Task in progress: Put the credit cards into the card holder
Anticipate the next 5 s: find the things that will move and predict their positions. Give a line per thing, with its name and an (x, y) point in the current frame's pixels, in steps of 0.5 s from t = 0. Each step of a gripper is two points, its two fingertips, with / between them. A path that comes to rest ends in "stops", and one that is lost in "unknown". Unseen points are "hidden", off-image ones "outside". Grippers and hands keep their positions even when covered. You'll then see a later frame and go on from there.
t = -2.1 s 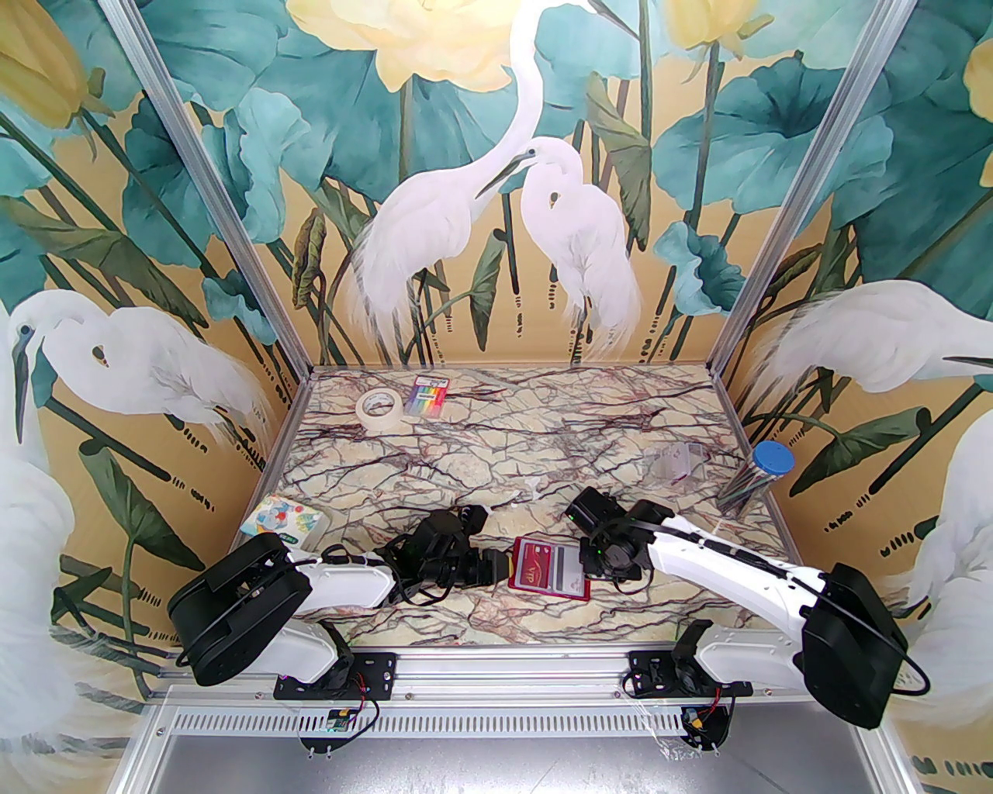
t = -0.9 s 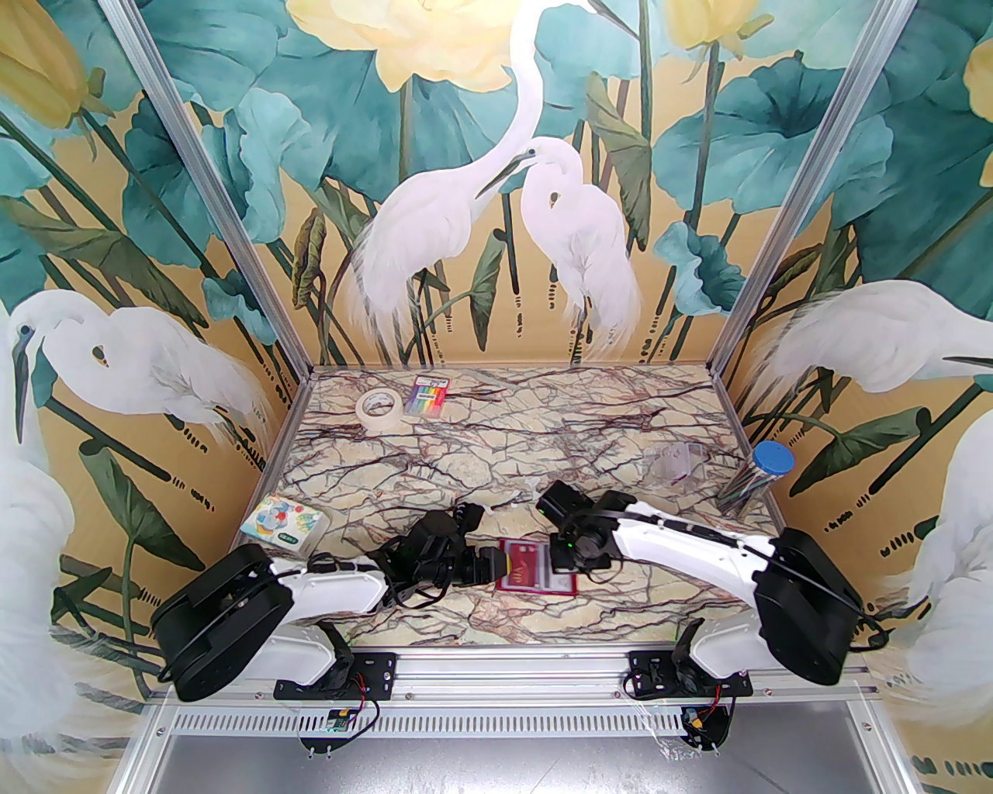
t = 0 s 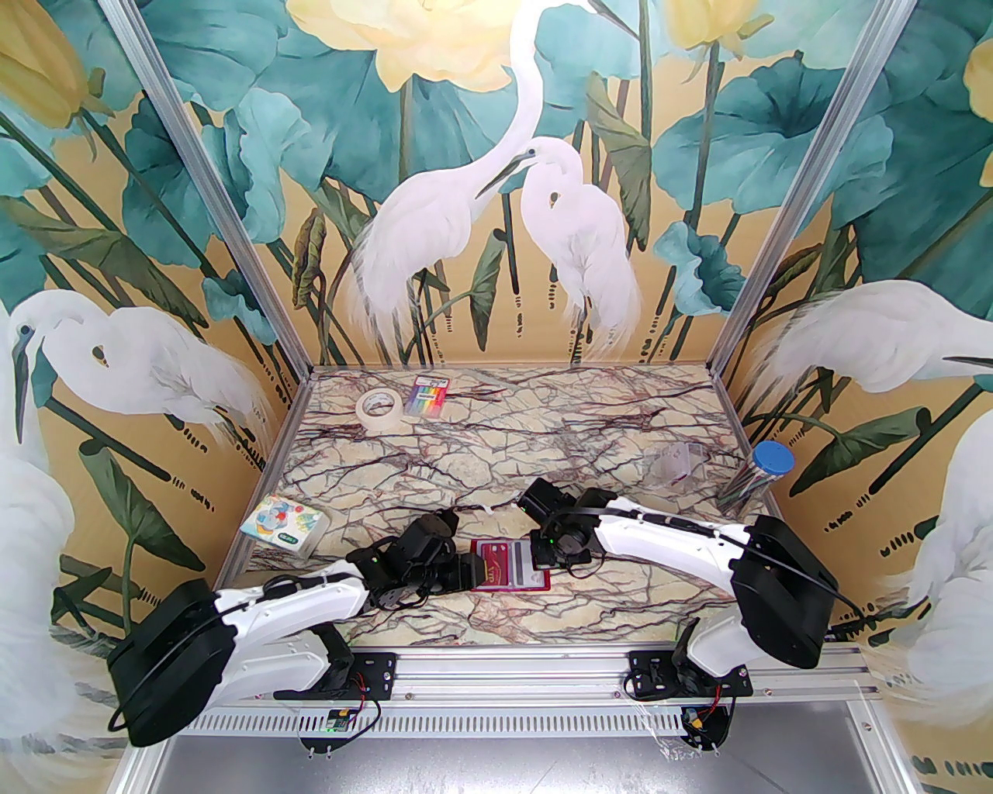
red card holder: (511, 564) (513, 563) (524, 562) (533, 560) (539, 562) (544, 563) stops
left gripper: (487, 568)/(487, 574) (494, 568)/(494, 574) (503, 564)/(503, 570) (516, 558)/(516, 565) (529, 558)/(529, 566) (539, 561)/(539, 568) (543, 563)/(543, 571) stops
right gripper: (538, 566)/(538, 560) (538, 566)/(538, 560) (536, 566)/(536, 560) (533, 567)/(533, 561) (542, 572)/(542, 566) (553, 575)/(553, 569) (561, 575)/(561, 569) (568, 575)/(568, 569) (563, 574)/(563, 568) stops

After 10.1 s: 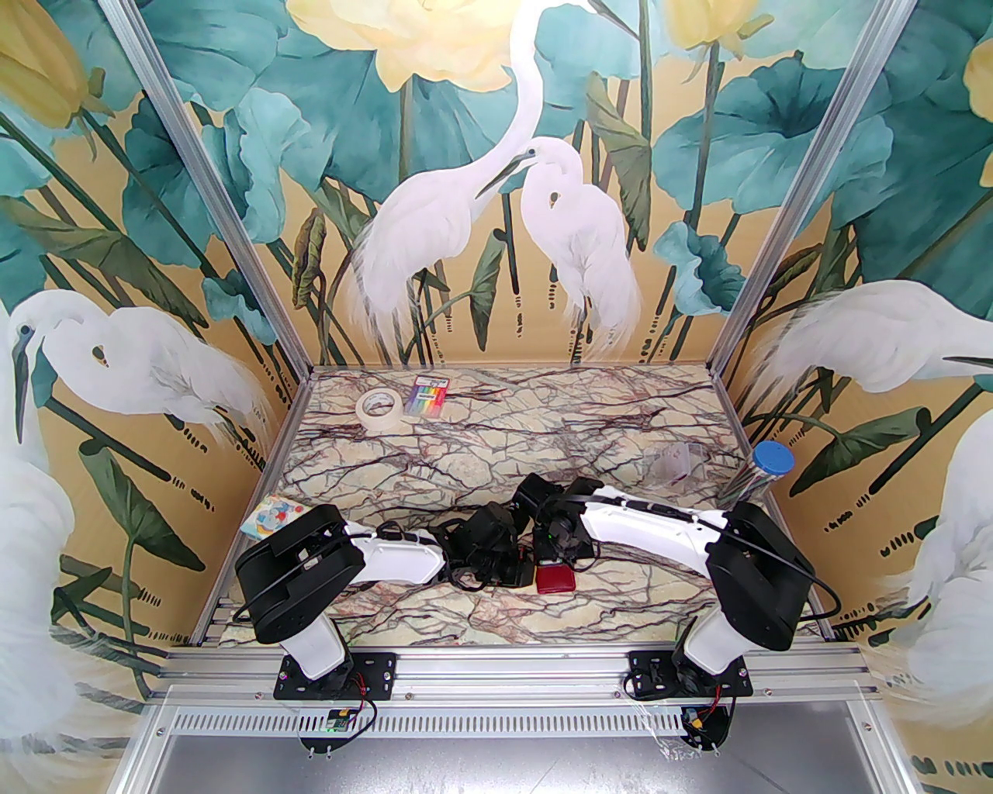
right gripper: (541, 561)/(549, 558) (540, 563)/(548, 560) (539, 563)/(547, 560) (539, 563)/(547, 560) (540, 564)/(547, 560) (545, 565)/(549, 560) (554, 566)/(554, 560) stops

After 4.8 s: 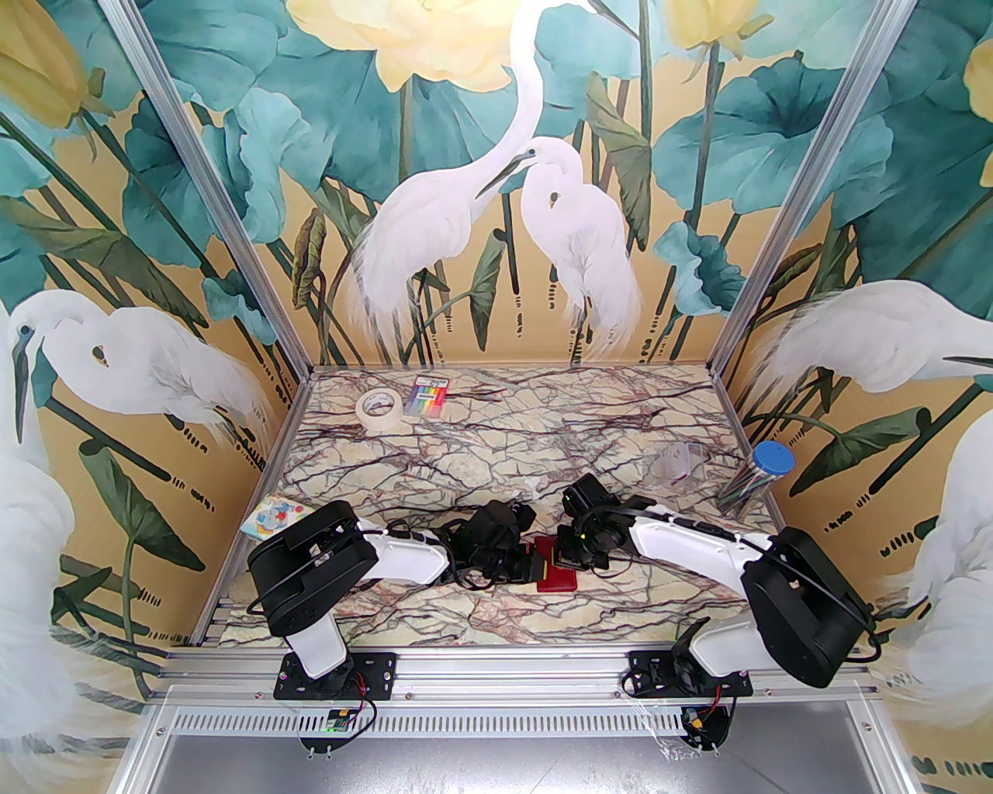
left gripper: (546, 566)/(546, 572) (546, 566)/(546, 572) (546, 566)/(546, 572) (546, 566)/(546, 572) (546, 566)/(546, 572) (546, 566)/(546, 572) (546, 566)/(546, 572) (544, 558)/(544, 565) (541, 549)/(541, 557) (421, 518)/(453, 515) (324, 489)/(382, 478)
right gripper: (559, 566)/(559, 560) (562, 562)/(562, 555) (562, 562)/(562, 556) (561, 563)/(561, 557) (560, 563)/(560, 557) (560, 563)/(560, 557) (560, 563)/(560, 557) (559, 551)/(559, 541) (557, 537)/(559, 521) (608, 502)/(638, 494) (647, 471)/(701, 471)

